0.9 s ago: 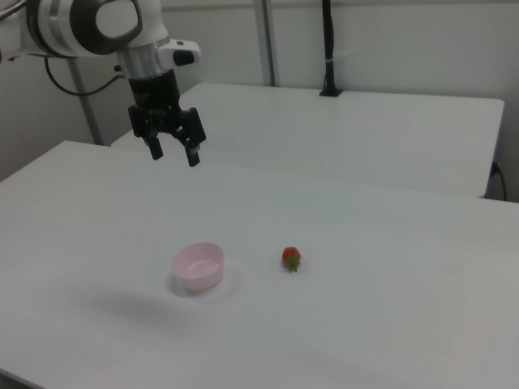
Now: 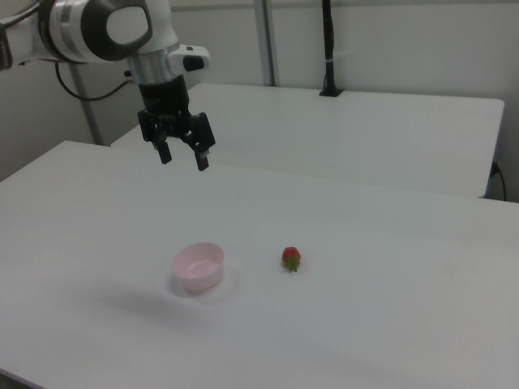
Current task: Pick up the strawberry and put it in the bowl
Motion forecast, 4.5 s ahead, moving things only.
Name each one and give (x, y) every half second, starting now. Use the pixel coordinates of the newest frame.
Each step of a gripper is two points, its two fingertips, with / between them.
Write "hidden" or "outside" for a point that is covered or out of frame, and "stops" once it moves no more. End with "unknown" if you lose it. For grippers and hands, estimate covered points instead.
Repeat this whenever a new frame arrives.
red strawberry: (291, 259) (291, 259) (291, 259) (291, 259) (290, 258) (276, 252) (239, 236) (204, 240) (190, 256) (199, 267)
gripper: (202, 168)/(168, 163) (228, 176)/(195, 170) (278, 212)/(242, 208) (303, 241)/(265, 240) (305, 253)/(274, 252) (298, 257)/(280, 256) (263, 231)/(245, 230) (202, 240)/(184, 239) (199, 255)/(183, 253) (206, 242)/(173, 238)

